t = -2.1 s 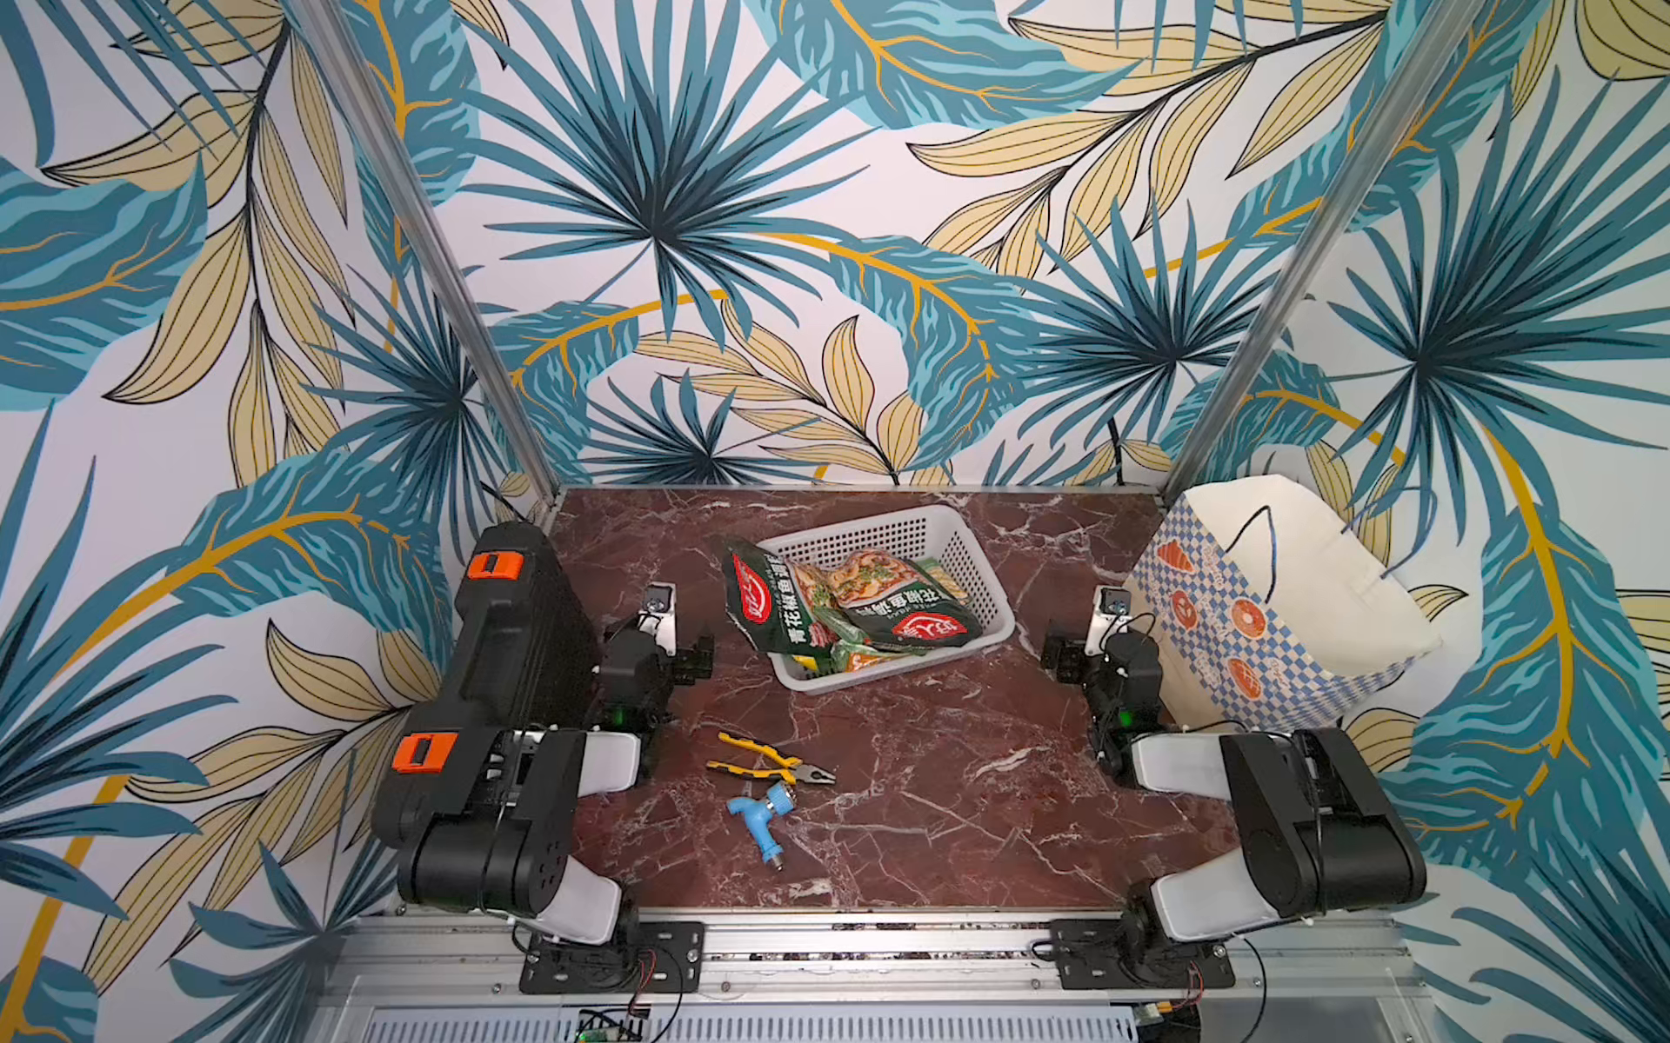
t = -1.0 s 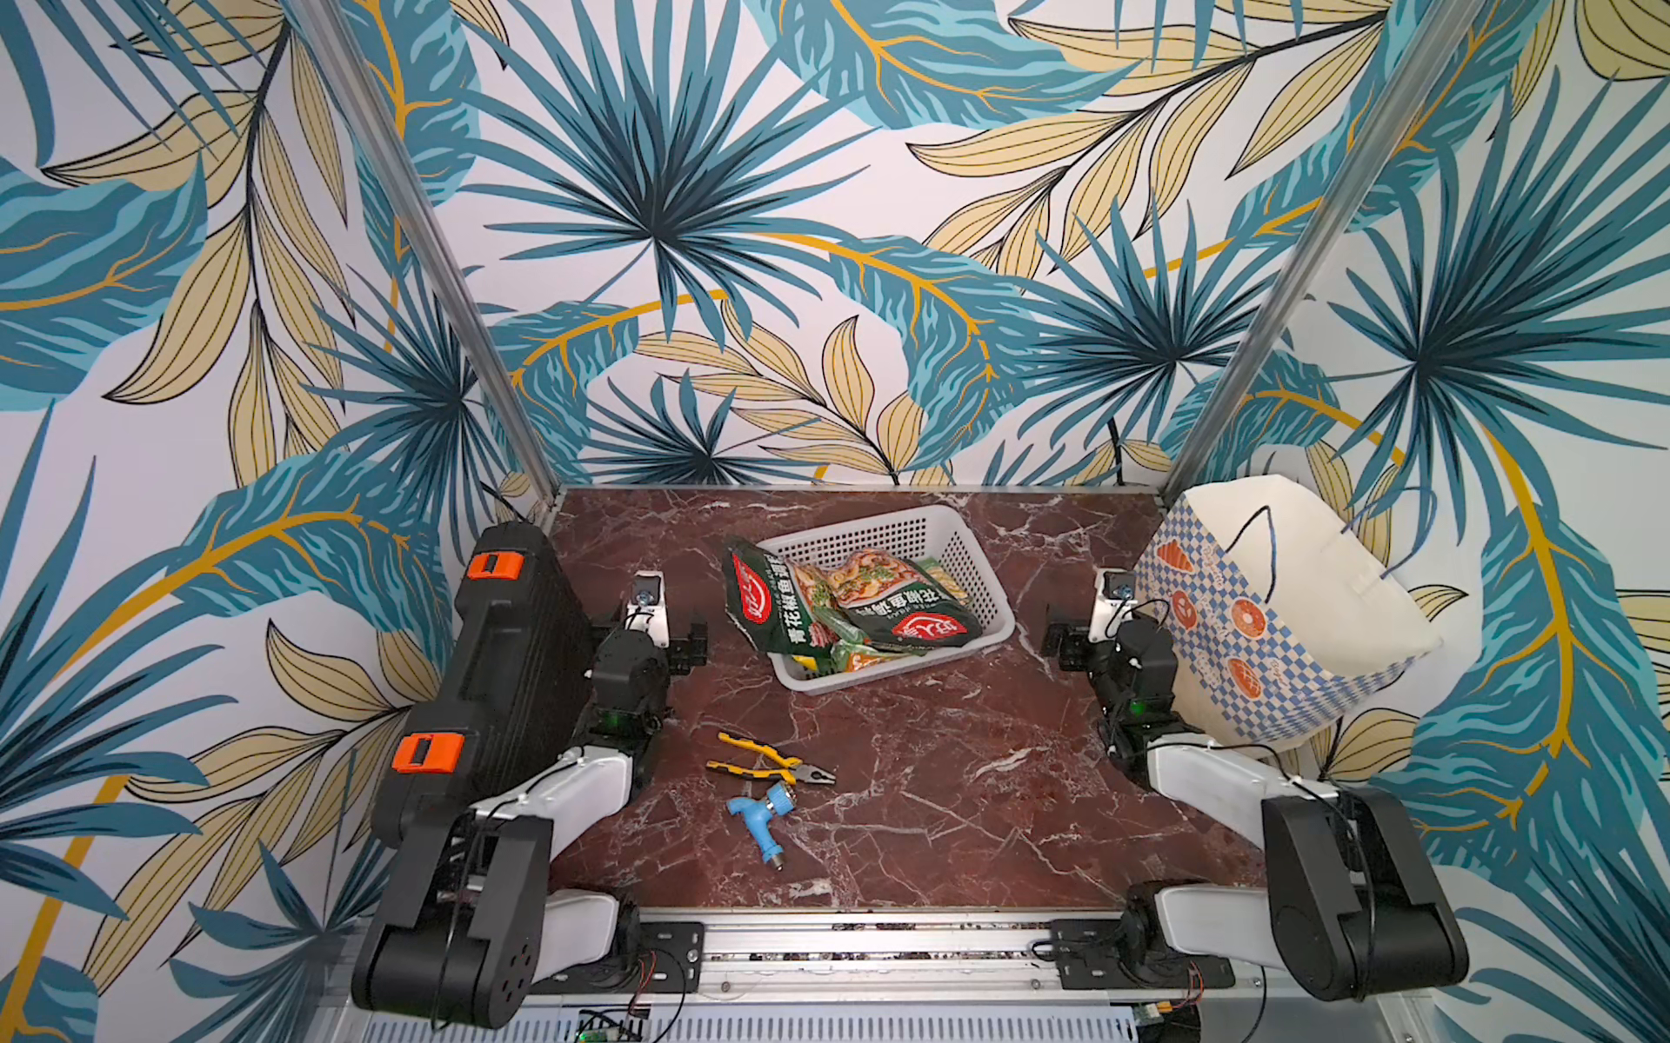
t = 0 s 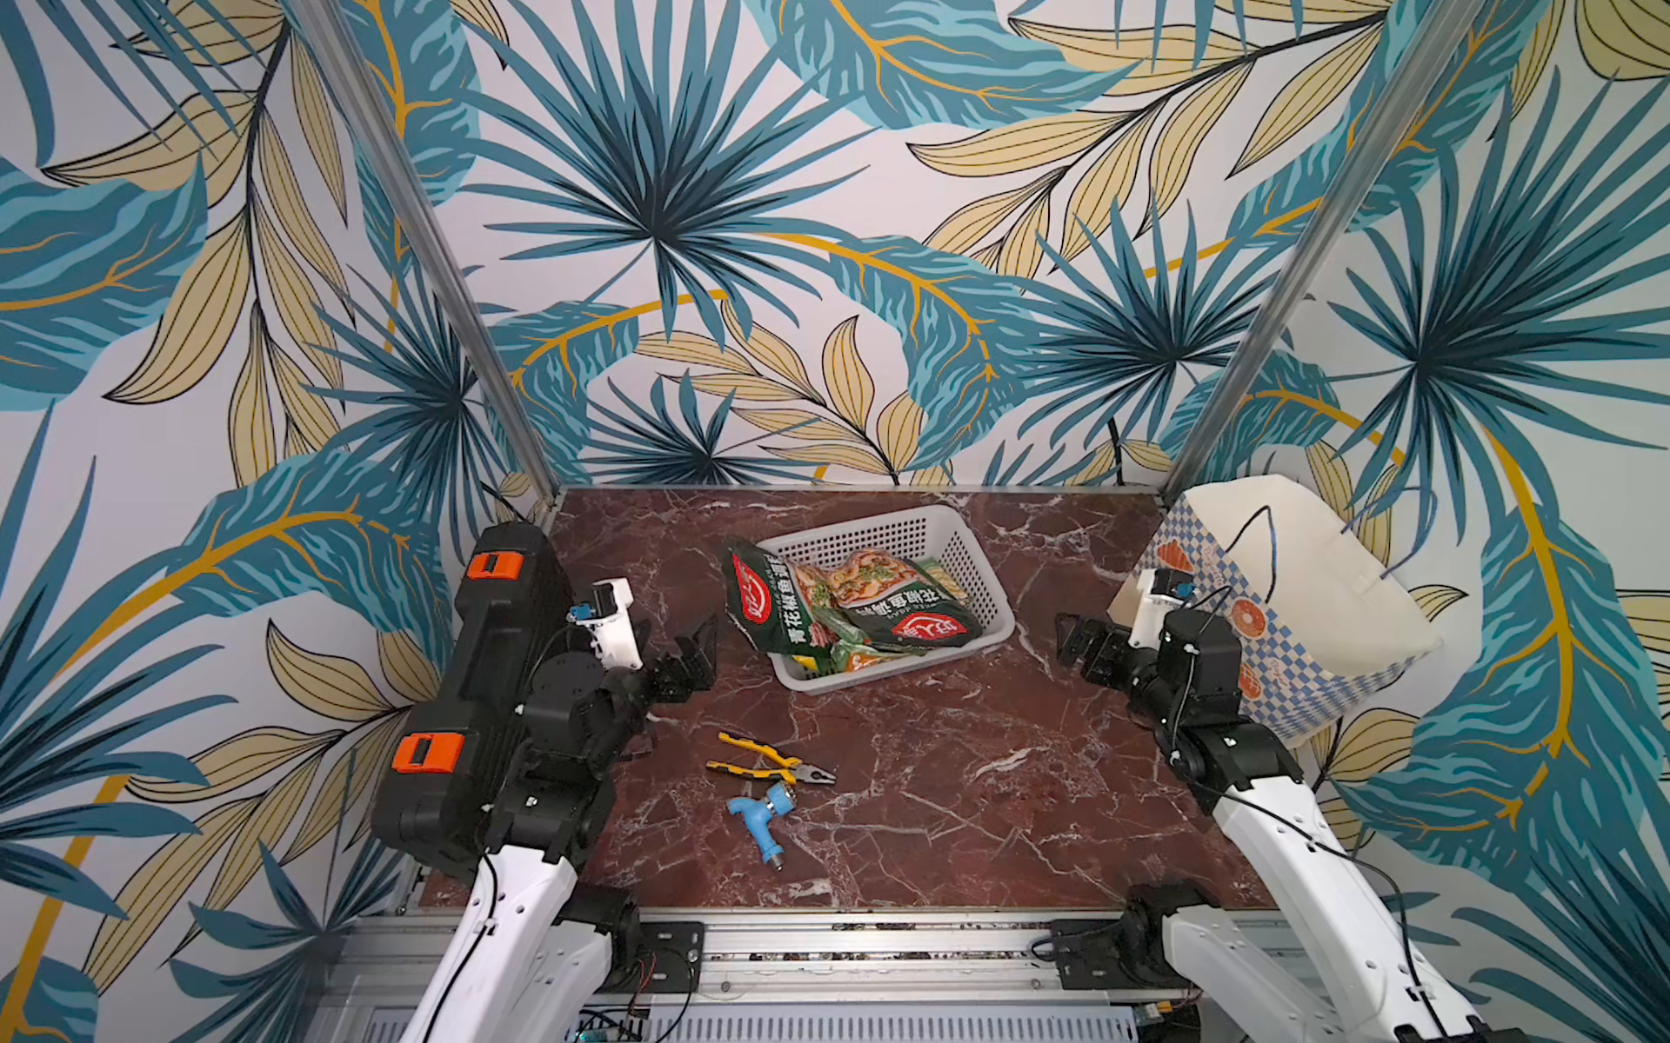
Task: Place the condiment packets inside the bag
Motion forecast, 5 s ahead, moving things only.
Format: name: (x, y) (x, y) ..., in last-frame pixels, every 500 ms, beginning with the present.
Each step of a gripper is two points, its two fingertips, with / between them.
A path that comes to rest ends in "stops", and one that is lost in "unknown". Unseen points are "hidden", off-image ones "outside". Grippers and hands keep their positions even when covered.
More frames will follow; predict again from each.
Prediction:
blue checkered paper bag: (1273, 618) (1273, 618) (1273, 618) (1273, 618) (1273, 618) (1273, 618) (1273, 618) (1273, 618) (1273, 618) (1171, 602) (1075, 583)
white plastic basket: (882, 597) (881, 597) (866, 594) (834, 587) (801, 579) (788, 576) stops
dark green condiment packet: (788, 605) (788, 605) (777, 605) (750, 604) (723, 603) stops
dark green condiment packet: (900, 600) (899, 600) (885, 596) (852, 587) (819, 577) stops
light green and orange packet: (882, 626) (882, 626) (872, 621) (845, 608) (819, 595) (809, 589) (809, 589) (809, 589) (809, 589) (809, 589) hidden
left gripper: (718, 615)/(712, 673) (747, 641)/(738, 688) (768, 644)/(757, 691) (771, 645)/(759, 692) (774, 646)/(761, 693) (780, 649)/(767, 696) (817, 668)/(801, 717) (817, 668)/(801, 717) (819, 665)/(804, 714) (818, 662)/(802, 713) (827, 642)/(812, 694)
right gripper: (1059, 615)/(1059, 660) (1014, 614)/(1021, 645) (979, 592)/(984, 610) (941, 578)/(945, 596) (902, 564)/(905, 582) (924, 540)/(926, 563) (1122, 519)/(1117, 566) (1219, 488)/(1200, 540) (1223, 490)/(1206, 542) (1119, 506)/(1113, 531) (1053, 495)/(1055, 522)

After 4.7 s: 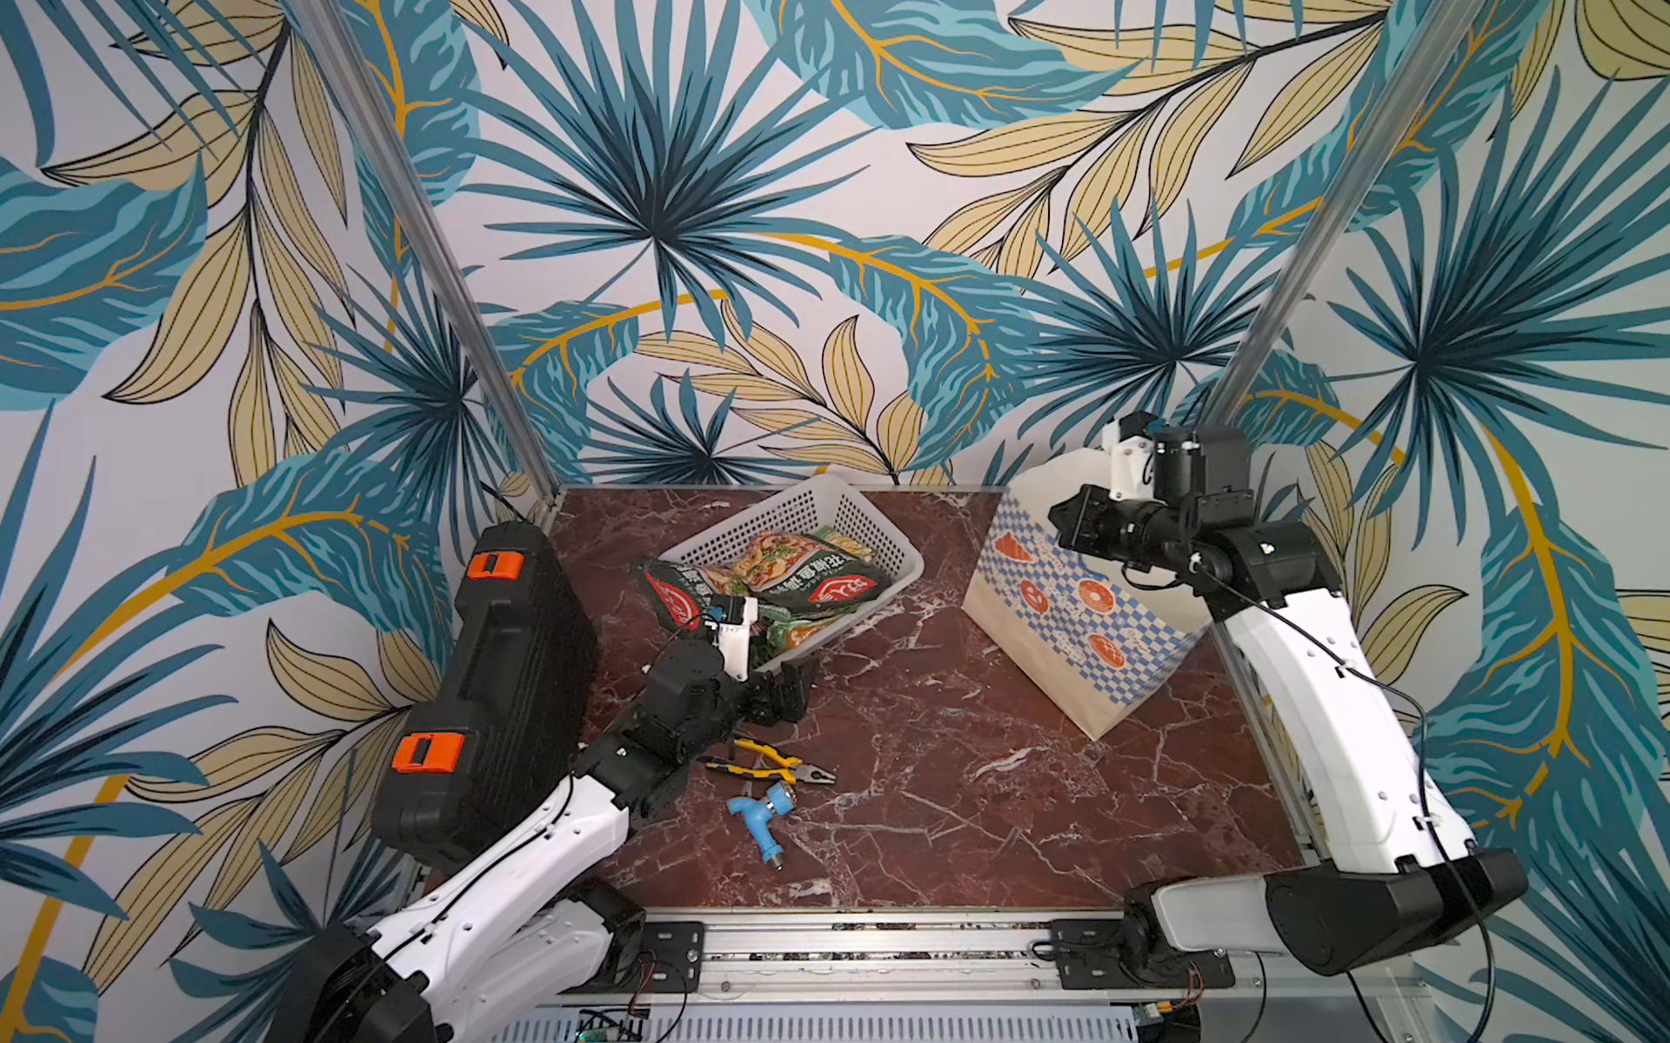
blue checkered paper bag: (1096, 589) (1057, 578) (1052, 576) (1056, 577) (1056, 565) (1051, 538) (1042, 553) (1033, 567) stops
left gripper: (817, 660)/(801, 712) (836, 627)/(821, 679) (957, 569)/(940, 624) (1035, 526)/(1022, 570) (972, 508)/(971, 524) (926, 474)/(926, 484) (916, 466)/(916, 477) (905, 458)/(905, 469) (920, 449)/(908, 484) (878, 505)/(866, 561) (767, 579)/(775, 637)
right gripper: (1054, 508)/(1052, 527) (1052, 482)/(1058, 518) (1086, 452)/(1091, 479) (1122, 432)/(1124, 449) (1159, 449)/(1158, 464) (1200, 487)/(1198, 500) (1199, 511)/(1197, 524) (1198, 536)/(1195, 549) (1192, 518)/(1188, 558) (1163, 563)/(1168, 627) (1122, 659)/(1136, 730)

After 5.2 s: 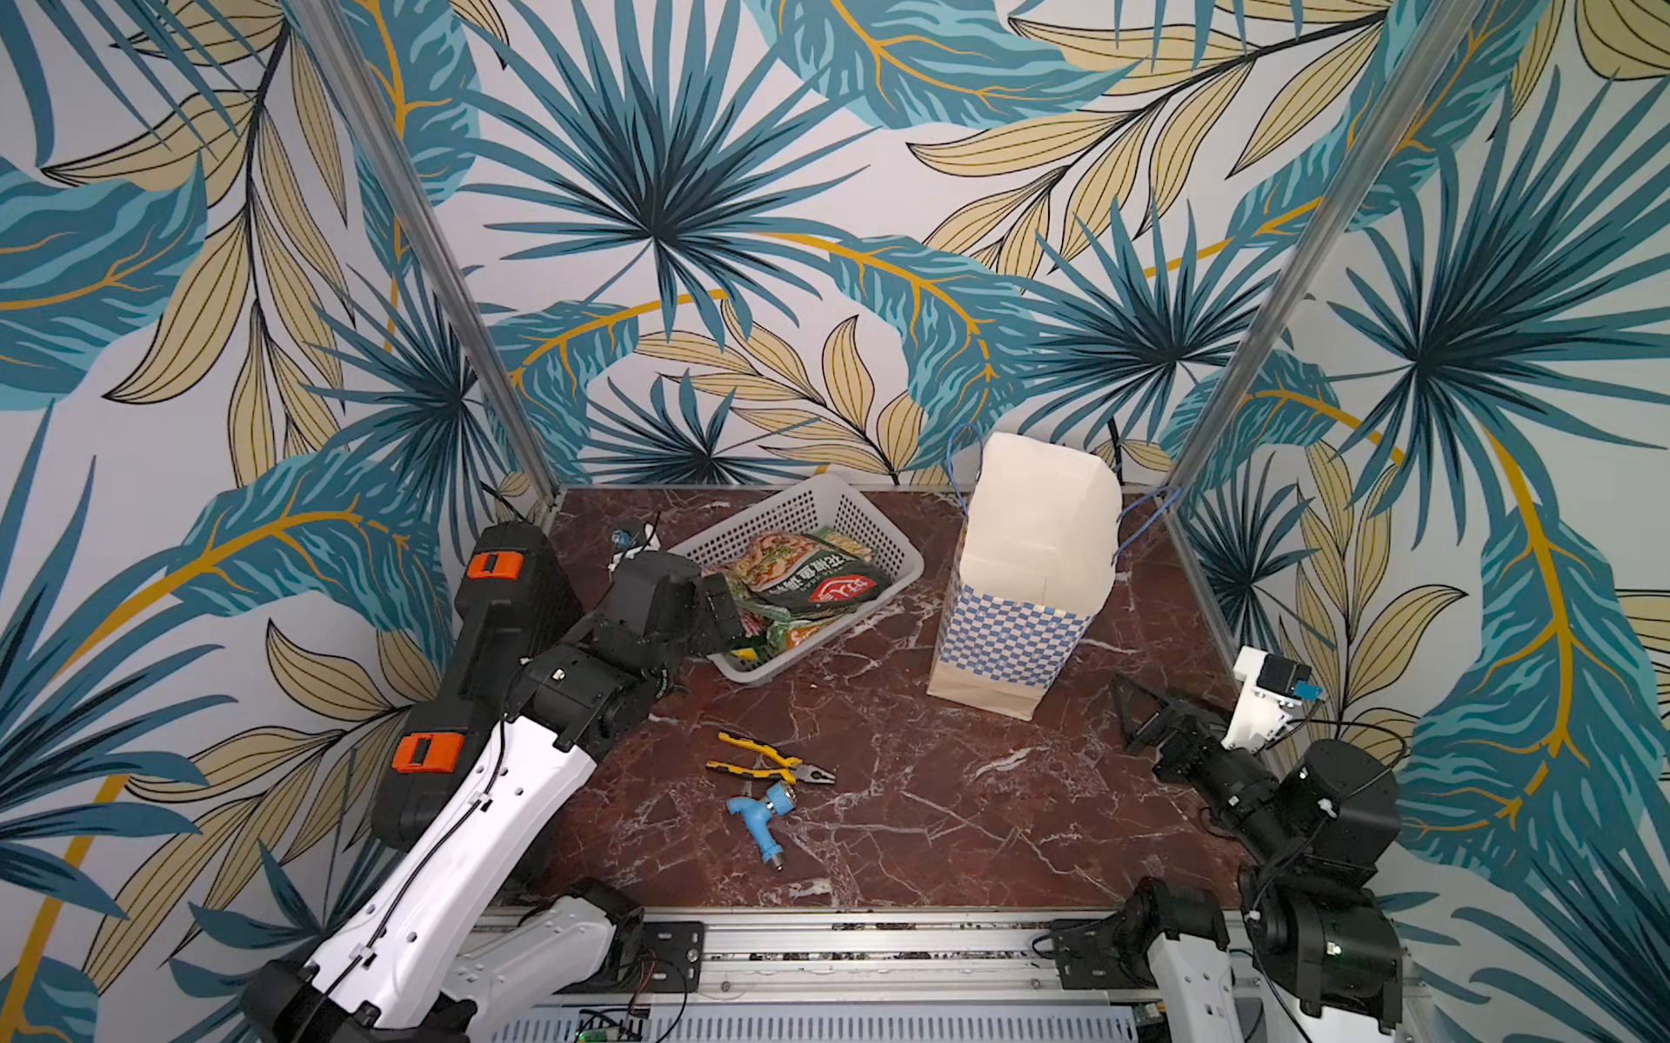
dark green condiment packet: (712, 602) (712, 602) (718, 597) (733, 548) (890, 521) (1012, 490) (1062, 494) (1048, 513) (1040, 531) (1031, 555) (1032, 555)
left gripper: (731, 581)/(746, 639) (678, 574)/(699, 652) (686, 574)/(694, 587) (738, 477)/(744, 490) (890, 451)/(890, 467) (1028, 389)/(1026, 404) (1078, 414)/(1075, 429) (1065, 428)/(1062, 441) (1070, 459)/(1053, 490) (1055, 502)/(1018, 559) (992, 543)/(955, 605)

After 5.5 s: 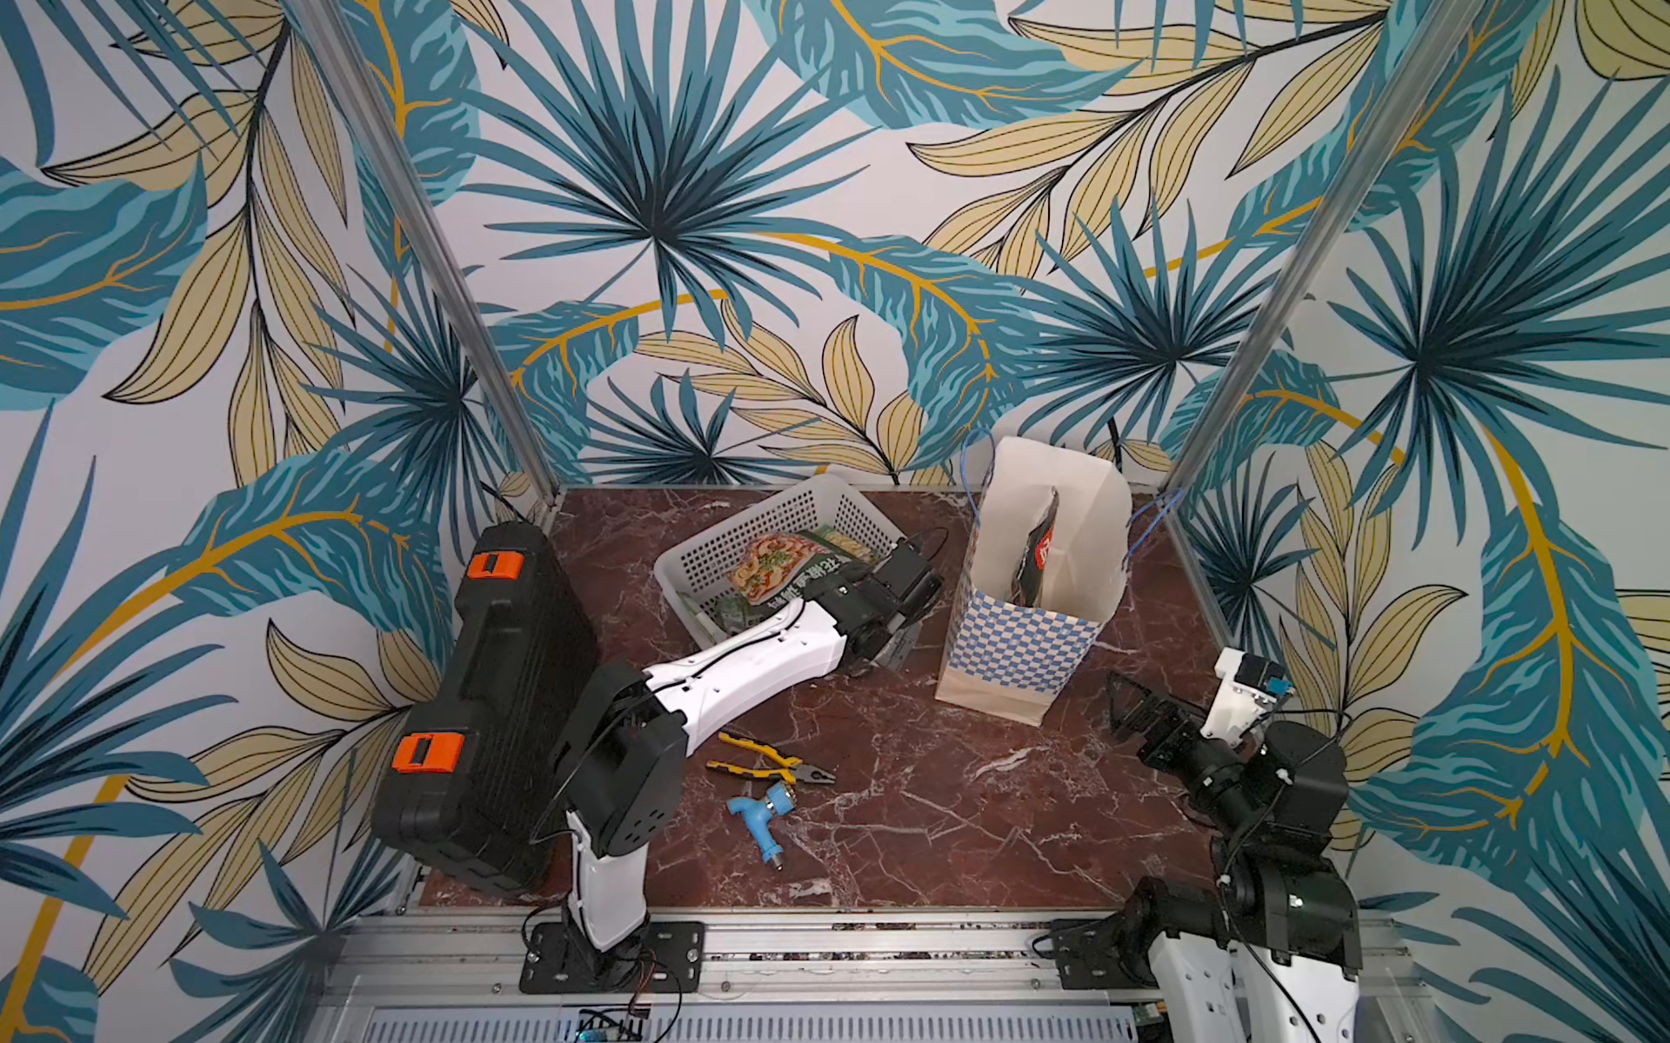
dark green condiment packet: (809, 581) (809, 581) (810, 579) (811, 571) (890, 516) (907, 554) (1021, 526) (1064, 501) (1062, 489) (1060, 478) (1036, 491)
left gripper: (929, 584)/(892, 652) (898, 575)/(860, 641) (890, 569)/(868, 610) (885, 540)/(879, 553) (892, 454)/(890, 469) (921, 471)/(916, 487) (999, 429)/(997, 445) (1062, 402)/(1059, 420) (1061, 392)/(1058, 409) (1060, 381)/(1057, 397) (1043, 385)/(1040, 401)

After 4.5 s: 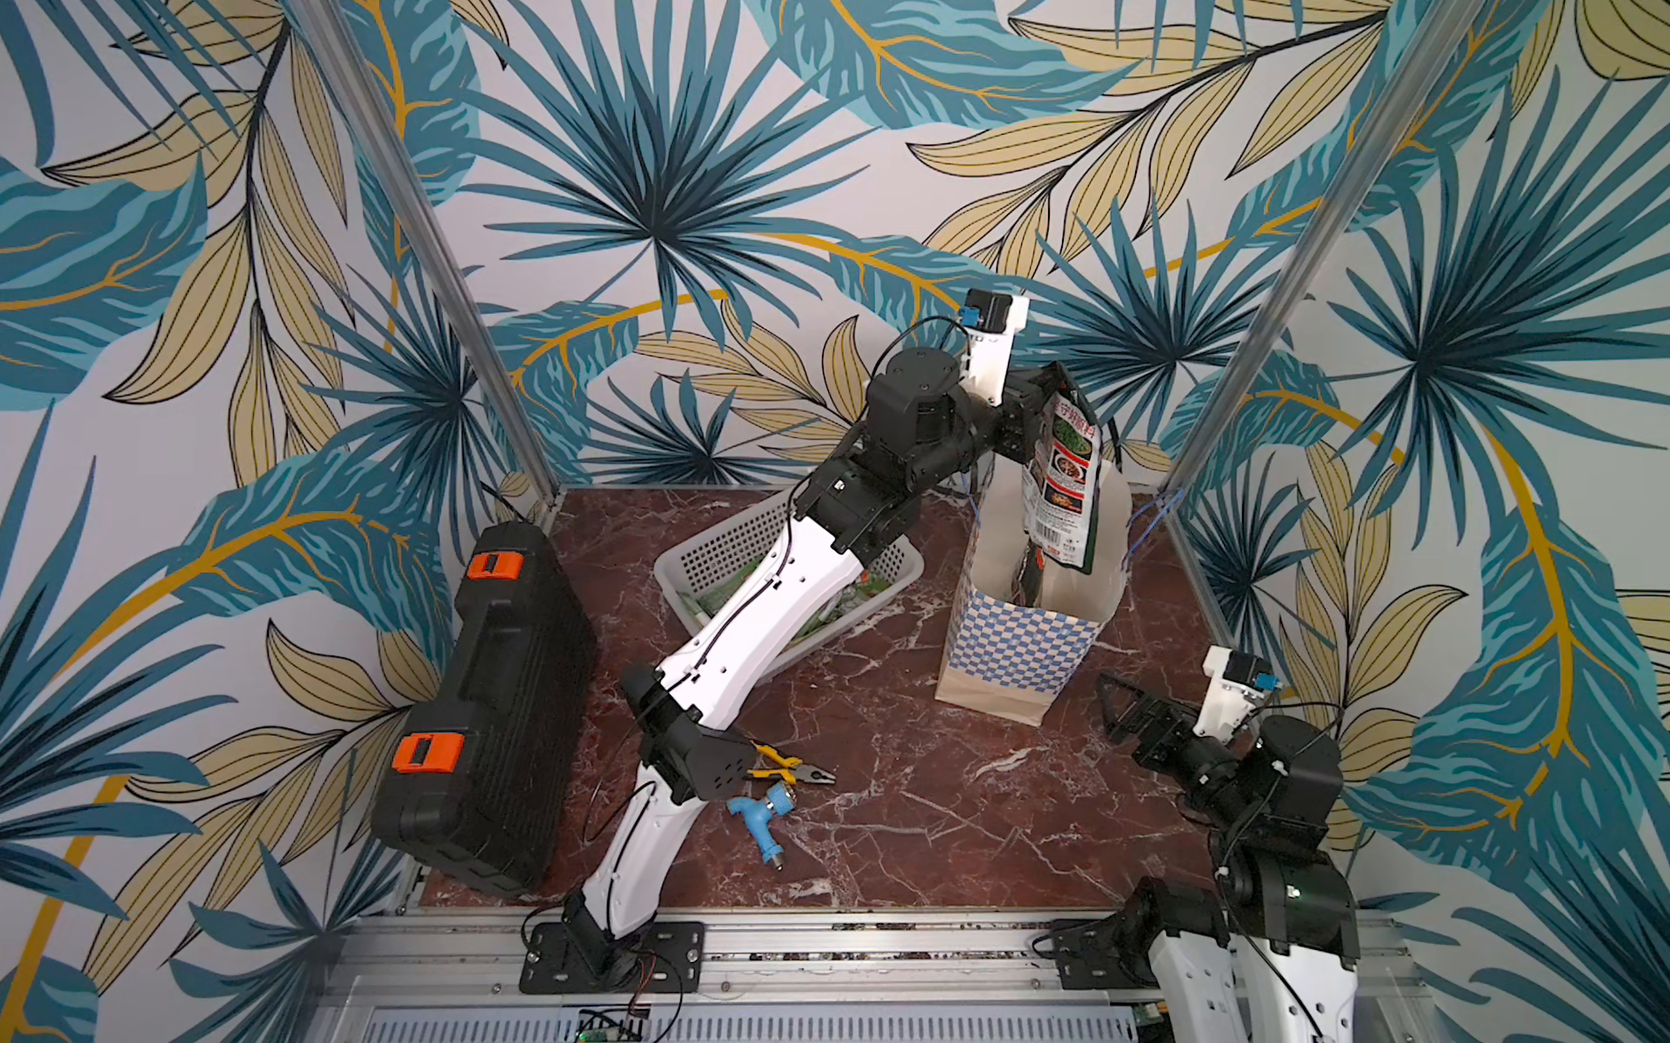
dark green condiment packet: (1059, 477) (1035, 492) (1026, 509) (1026, 523) (1016, 547) (1007, 571) (1002, 584) stops
light green pouch with yellow cap: (741, 621) (741, 621) (741, 621) (741, 621) hidden hidden hidden (741, 621) (741, 620) (739, 619) (756, 571)
left gripper: (1059, 381)/(1057, 396) (1042, 387)/(1039, 403) (1039, 408)/(1034, 423) (1023, 432)/(1018, 452) (957, 487)/(950, 523) (891, 542)/(882, 593) (804, 571)/(797, 632) (722, 575)/(711, 643) (709, 565)/(698, 615) (708, 580)/(703, 606) (752, 535)/(749, 551)
right gripper: (1099, 673)/(1106, 738) (1096, 673)/(1106, 738) (1096, 673)/(1106, 738) (1092, 673)/(1105, 738) (1076, 674)/(1098, 740) (1060, 675)/(1092, 742) (1037, 676)/(1077, 744) (1008, 687)/(1050, 749) (1004, 691)/(1047, 754) (1010, 689)/(1048, 754) (1025, 691)/(1053, 754)

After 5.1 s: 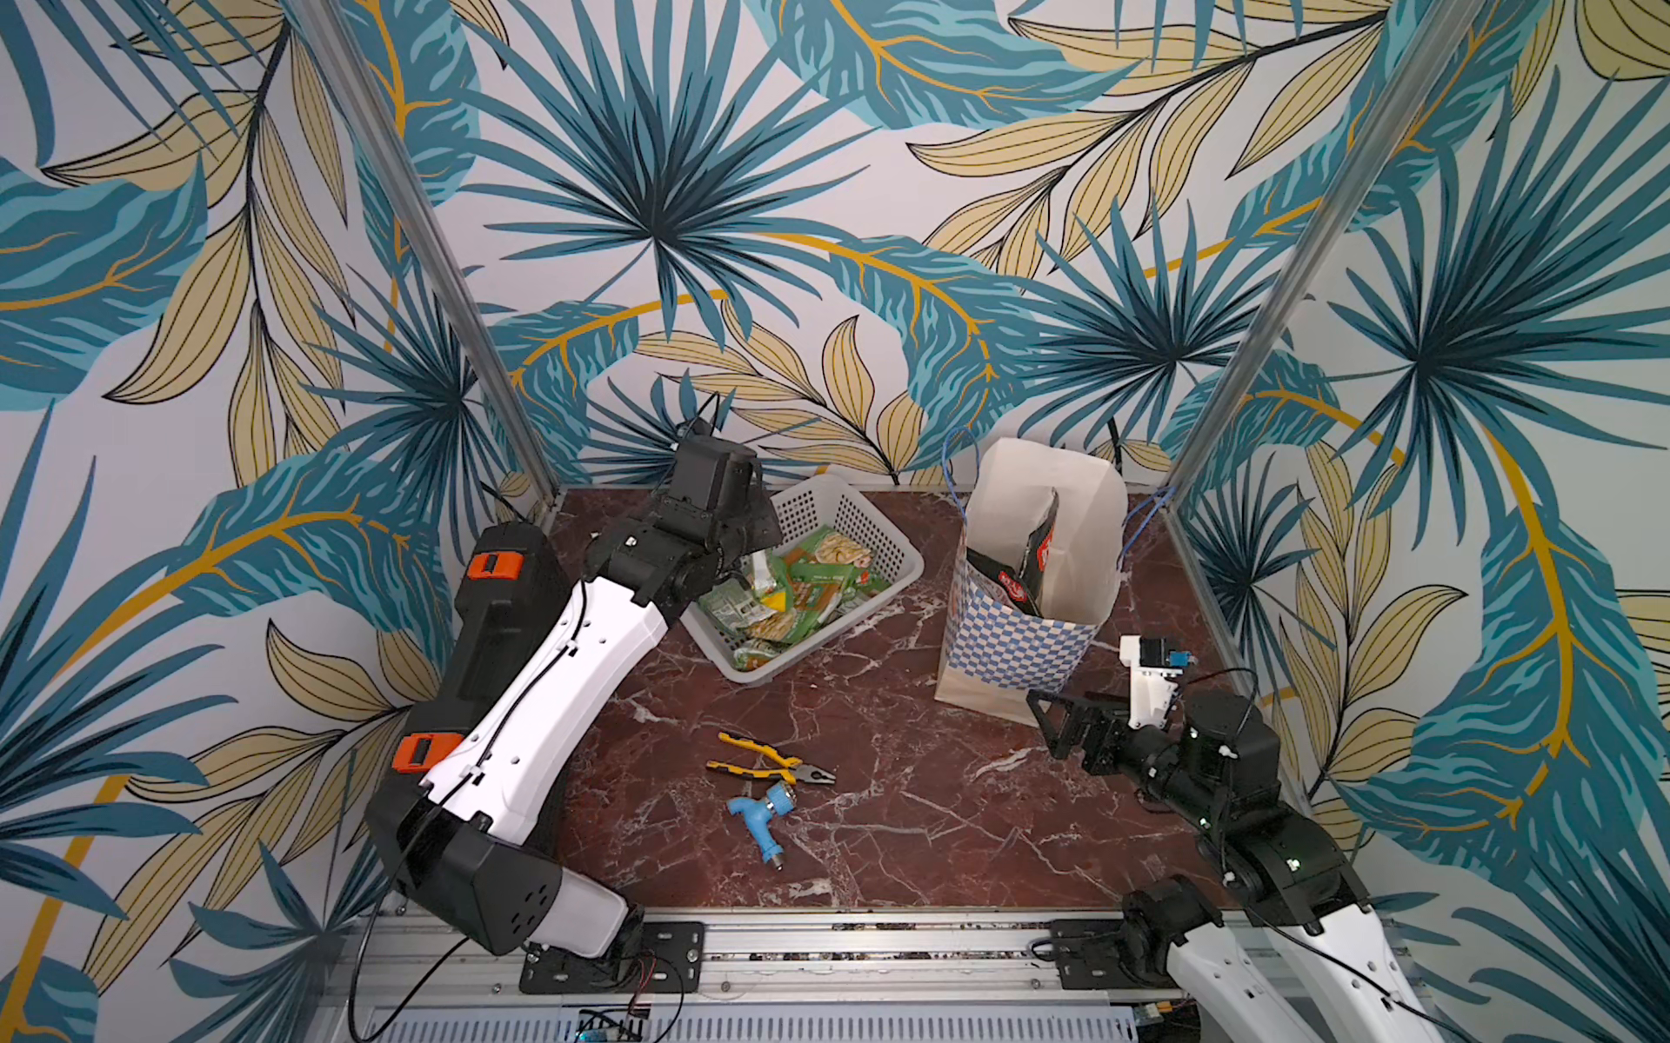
light green pouch with yellow cap: (759, 561) (859, 514) (993, 490) (1054, 542) hidden hidden hidden hidden hidden hidden hidden
left gripper: (762, 524)/(759, 540) (873, 474)/(870, 492) (1010, 462)/(1007, 480) (1083, 514)/(1078, 537) (1048, 517)/(1031, 581) (880, 565)/(875, 625) (757, 608)/(767, 652) (751, 628)/(762, 662) (759, 634)/(767, 657) (785, 645)/(792, 665) (812, 657)/(817, 674)
right gripper: (1028, 691)/(1054, 754) (1028, 702)/(1054, 764) (1026, 704)/(1054, 764) (1026, 708)/(1053, 767) (1001, 709)/(1037, 767) (939, 690)/(979, 742) (851, 647)/(879, 694) (796, 615)/(814, 662) (780, 615)/(796, 654) (815, 586)/(827, 614) (849, 556)/(858, 574)

